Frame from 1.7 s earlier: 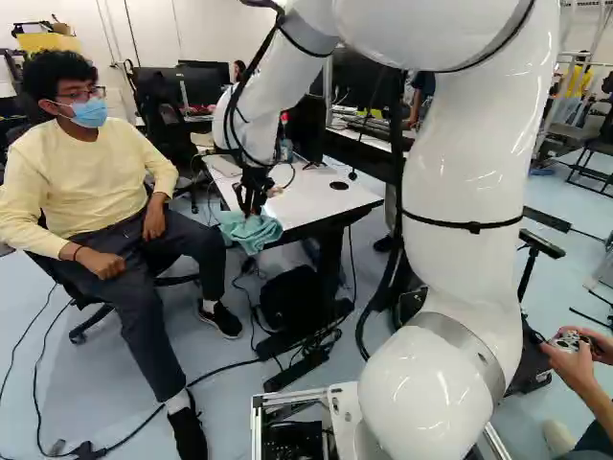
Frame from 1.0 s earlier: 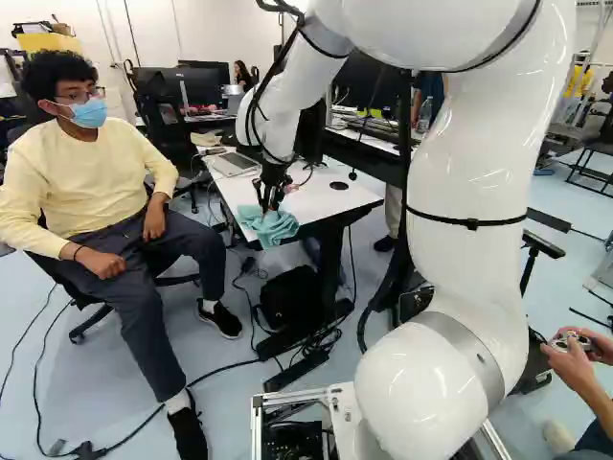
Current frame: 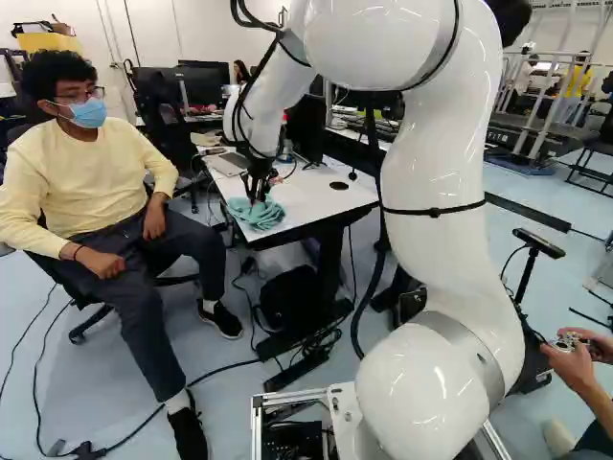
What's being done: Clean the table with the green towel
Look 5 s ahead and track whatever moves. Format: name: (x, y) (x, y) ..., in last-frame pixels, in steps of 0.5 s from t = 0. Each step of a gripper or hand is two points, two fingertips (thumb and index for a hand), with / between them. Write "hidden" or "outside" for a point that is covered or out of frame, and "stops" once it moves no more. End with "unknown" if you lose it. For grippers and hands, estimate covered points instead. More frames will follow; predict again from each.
green towel: (256, 212) (257, 210) (258, 206) (258, 197) (258, 188) (259, 181) (259, 178) (257, 177) (254, 181) (252, 187) (252, 196)
black robot gripper: (252, 203)/(257, 204) (252, 198)/(257, 199) (252, 191)/(257, 192) (252, 181)/(257, 182) (252, 172)/(257, 173) (253, 164)/(258, 165) (253, 160)/(258, 161) (251, 159)/(256, 160) (249, 162)/(253, 163) (247, 169)/(251, 170) (246, 178)/(251, 179)

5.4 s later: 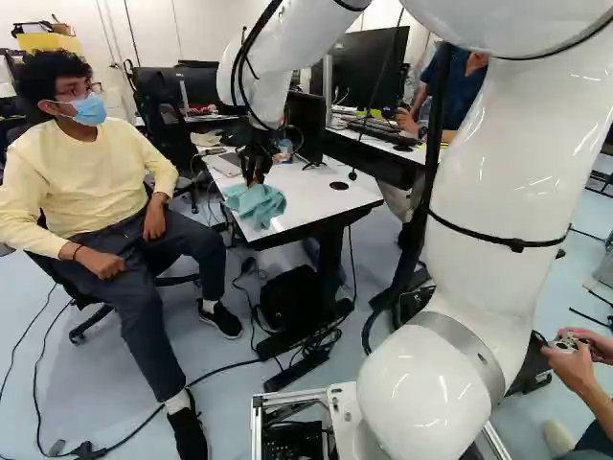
green towel: (255, 203) (257, 208) (255, 211) (253, 214) (252, 216) (252, 218) (254, 220) (253, 222) (250, 228) (254, 236) (261, 234)
black robot gripper: (249, 186)/(254, 187) (250, 193)/(255, 194) (249, 197)/(254, 198) (248, 202)/(252, 203) (247, 205)/(252, 206) (248, 207)/(253, 208) (249, 211)/(254, 212) (249, 213)/(254, 214) (246, 218)/(250, 219) (250, 224)/(254, 225) (257, 223)/(262, 224)
seated person's hand, left in image: (124, 261)/(121, 270) (124, 261)/(121, 270) (124, 261)/(121, 270) (124, 261)/(121, 270) (115, 195)/(120, 190) (100, 84)/(120, 56) (117, 203)/(121, 212) (110, 244)/(109, 253) (107, 261)/(104, 269) (108, 261)/(105, 269) (106, 265)/(101, 274)

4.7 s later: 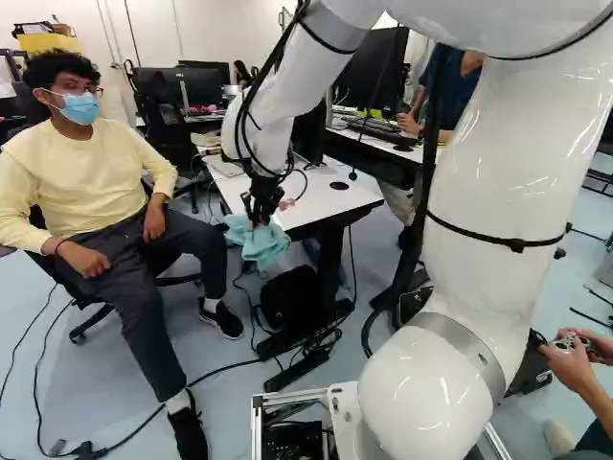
green towel: (258, 239) (264, 231) (270, 223) (260, 220) (249, 226) (255, 232) (265, 229) (272, 224) (264, 220) (256, 216) (255, 212)
black robot gripper: (254, 227)/(259, 228) (260, 220)/(265, 221) (266, 213)/(271, 214) (256, 210)/(261, 211) (244, 216)/(249, 217) (251, 221)/(256, 222) (261, 218)/(266, 219) (268, 214)/(272, 215) (260, 210)/(264, 211) (252, 207)/(256, 208) (250, 201)/(255, 202)
seated person's hand, left in image: (109, 261)/(105, 269) (103, 269)/(98, 278) (97, 276)/(91, 286) stops

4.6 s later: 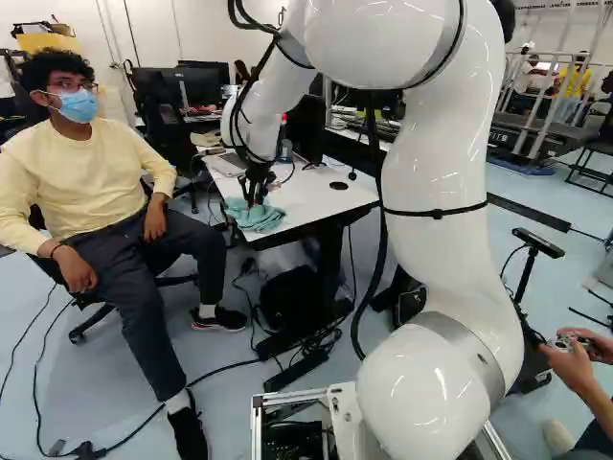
green towel: (255, 215) (255, 211) (255, 207) (255, 202) (257, 194) (259, 187) (262, 183) (265, 182) (277, 181) (291, 180) (305, 175)
black robot gripper: (250, 206)/(255, 207) (250, 199)/(255, 200) (250, 193)/(255, 194) (250, 185)/(255, 186) (252, 177)/(257, 178) (254, 170)/(259, 171) (256, 166)/(261, 167) (260, 165)/(265, 166) (271, 164)/(276, 165) (285, 162)/(290, 162) (299, 158)/(304, 158)

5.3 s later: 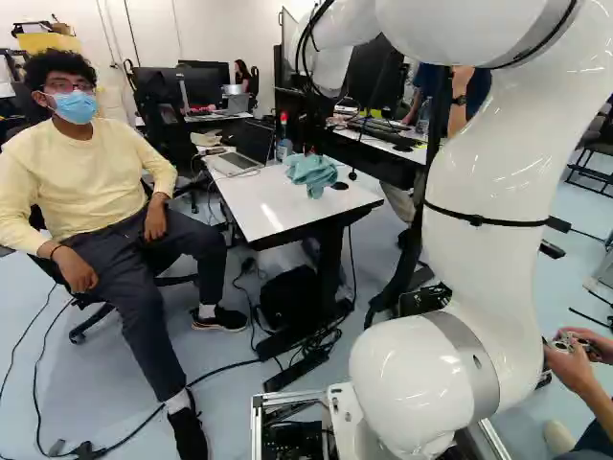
green towel: (311, 172) (322, 169) (333, 166) (344, 164) (346, 162) (347, 164) (345, 178) (344, 189) stops
black robot gripper: (306, 154)/(311, 155) (318, 152)/(322, 153) (330, 150)/(334, 151) (341, 148)/(345, 149) (344, 146)/(347, 147) (344, 145)/(352, 146) (338, 144)/(362, 147) (332, 143)/(370, 148) (331, 143)/(368, 148) stops

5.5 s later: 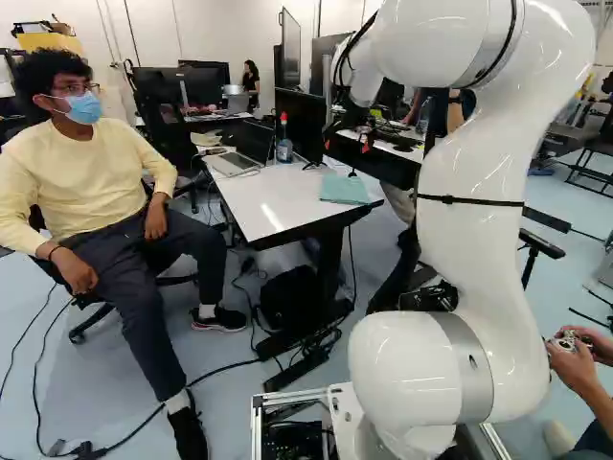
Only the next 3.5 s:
black robot gripper: (327, 148)/(364, 151) (325, 152)/(362, 156) (322, 162)/(358, 167) (319, 171)/(358, 176) (317, 179)/(358, 185) (316, 190)/(360, 196) (317, 201)/(363, 207) (318, 208)/(365, 214)

